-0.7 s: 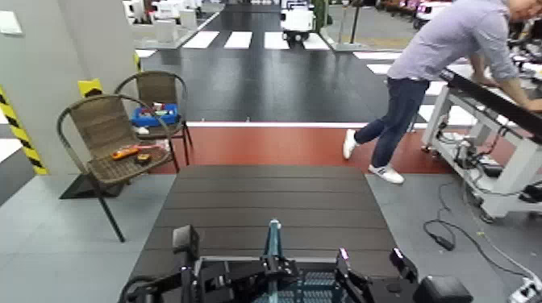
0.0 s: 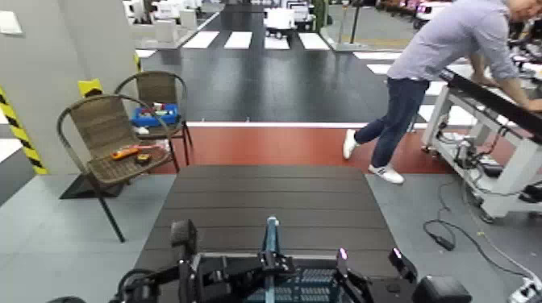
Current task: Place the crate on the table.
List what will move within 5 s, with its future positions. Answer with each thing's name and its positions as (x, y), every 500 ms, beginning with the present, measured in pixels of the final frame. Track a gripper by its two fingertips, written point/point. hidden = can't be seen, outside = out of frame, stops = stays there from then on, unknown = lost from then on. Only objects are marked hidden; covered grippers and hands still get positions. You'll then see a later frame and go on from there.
blue plastic crate with handle: (269, 294) (266, 283) (270, 271) (268, 260) (262, 253) (256, 254) stops
robot's left gripper: (291, 265)/(290, 264) (286, 253)/(286, 252) (292, 236)/(292, 236) (289, 217)/(289, 216) (281, 204)/(281, 203) (277, 204)/(277, 203) (270, 207)/(270, 206) (270, 207)/(270, 205) (264, 214)/(265, 197) (238, 207)/(245, 190) (192, 191)/(216, 184)

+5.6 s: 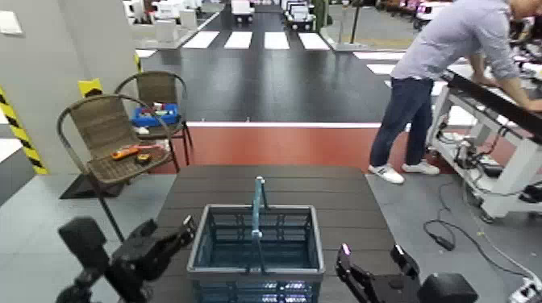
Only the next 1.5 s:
robot's left gripper: (155, 225)/(191, 223) (137, 261)/(183, 262) (135, 269)/(184, 273) (133, 269)/(183, 273)

